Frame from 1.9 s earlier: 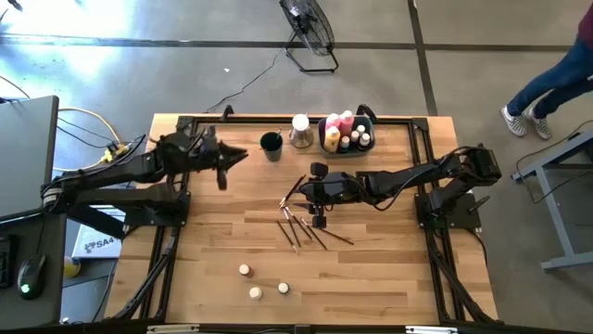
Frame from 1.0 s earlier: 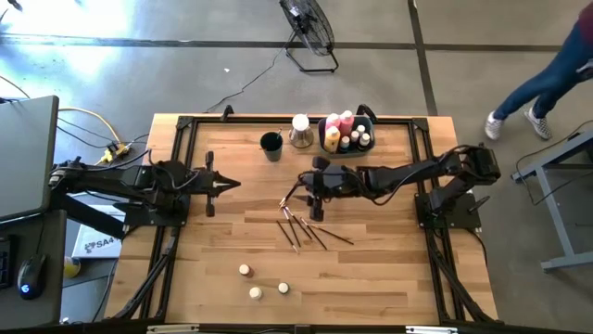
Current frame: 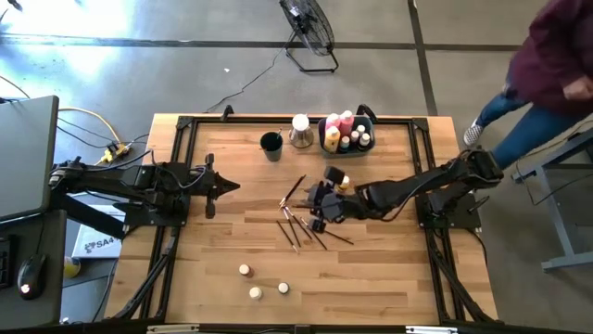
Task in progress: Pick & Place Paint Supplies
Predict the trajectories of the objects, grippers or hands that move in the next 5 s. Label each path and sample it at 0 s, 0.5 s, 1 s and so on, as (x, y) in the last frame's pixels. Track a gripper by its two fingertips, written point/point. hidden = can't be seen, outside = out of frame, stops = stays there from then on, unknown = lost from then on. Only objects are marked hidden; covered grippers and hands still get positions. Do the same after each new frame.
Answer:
long dark paintbrush: (332, 234) (332, 234) (332, 234) (332, 234) (332, 234) (332, 234) (332, 233) (334, 231) (336, 228) (338, 225) (340, 224)
robot's right gripper: (303, 198)/(305, 191) (303, 198)/(306, 192) (298, 205)/(301, 199) (298, 210)/(301, 205) (299, 214)/(302, 209) (301, 213)/(304, 209) (302, 218)/(305, 213) (301, 218)/(304, 213) (299, 213)/(303, 209) (304, 215)/(308, 211) (304, 217)/(307, 213)

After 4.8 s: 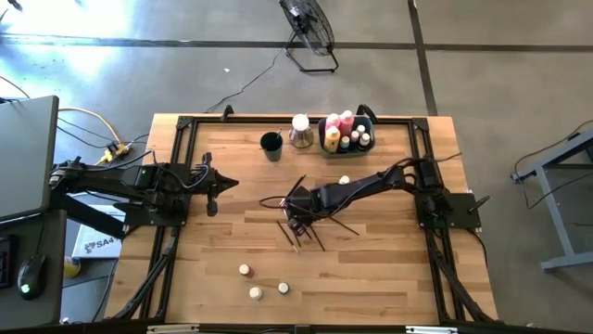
thin dark paintbrush: (315, 233) (315, 233) (315, 233) (317, 231) (318, 224) (311, 205) (297, 196) (283, 186) (274, 185) stops
robot's left gripper: (239, 182)/(239, 182) (239, 182)/(239, 182) (239, 182)/(239, 183) (239, 182)/(239, 183) (238, 183)/(238, 183) (239, 182)/(239, 182) (244, 177)/(244, 177) (263, 183)/(262, 189) (268, 173)/(269, 191) (274, 173)/(274, 189) (278, 177)/(278, 185)
robot's right gripper: (304, 216)/(308, 212) (304, 218)/(307, 214) (305, 214)/(305, 213) (305, 213)/(305, 213) (305, 209)/(305, 209) (297, 190)/(297, 190) (279, 172)/(279, 172) (272, 174)/(272, 174) (266, 178)/(266, 178) stops

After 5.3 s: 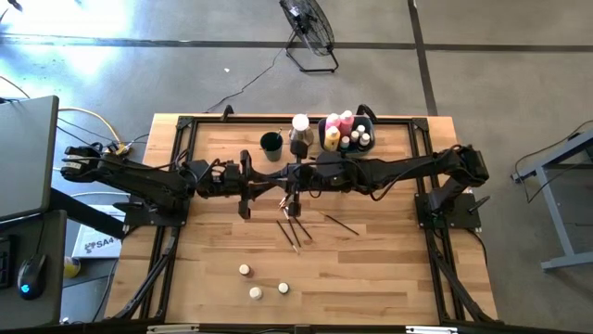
thin dark paintbrush: (273, 186) (273, 185) (274, 185) (269, 164) (264, 137) (262, 135) (267, 140) (269, 142) stops
robot's left gripper: (278, 179)/(278, 183) (278, 181)/(278, 182) (278, 180)/(278, 181) (273, 160)/(273, 161) (264, 129)/(264, 130) (263, 127)/(264, 128) (271, 133)/(272, 134) (270, 132)/(271, 133) (269, 130)/(273, 136) (268, 130)/(273, 138) (265, 118)/(271, 126)
robot's right gripper: (266, 178)/(266, 178) (266, 178)/(266, 178) (270, 181)/(270, 176) (302, 180)/(304, 168) (306, 199)/(307, 192) (304, 202)/(305, 196) stops

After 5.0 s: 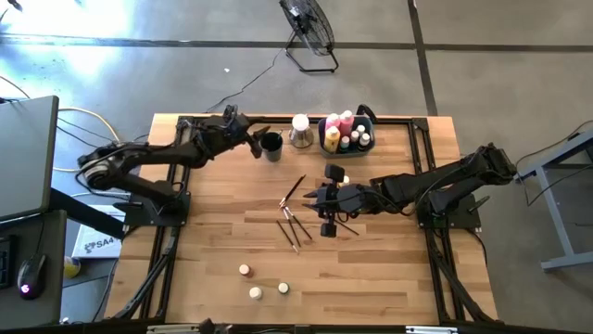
robot's left gripper: (265, 118)/(271, 126) (251, 119)/(256, 128) (248, 133)/(252, 141) (259, 169)/(259, 179) (259, 180)/(259, 191) (259, 180)/(258, 192) (258, 176)/(259, 187) stops
robot's right gripper: (305, 204)/(306, 197) (305, 204)/(306, 197) (305, 204)/(306, 198) (315, 220)/(315, 214) stops

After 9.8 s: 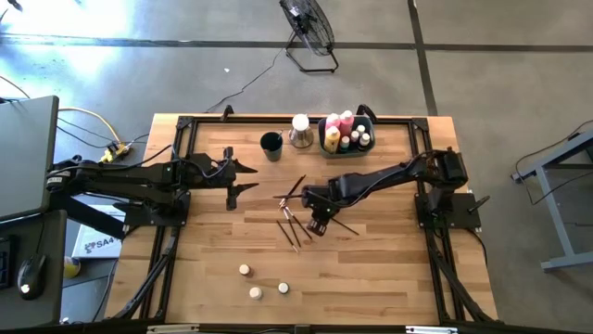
long dark paintbrush: (340, 224) (340, 224) (340, 224) (340, 224) (340, 224) (340, 224) (340, 224) (340, 224) (341, 217) (340, 214) (334, 205)
robot's right gripper: (317, 218)/(319, 215) (304, 218)/(305, 214) (316, 208)/(316, 203) (317, 211)/(317, 203) (321, 212)/(321, 205) (319, 213)/(320, 206) (317, 213)/(318, 206) (319, 212)/(321, 206) (320, 210)/(320, 209) (318, 212)/(318, 212) (311, 208)/(311, 208)

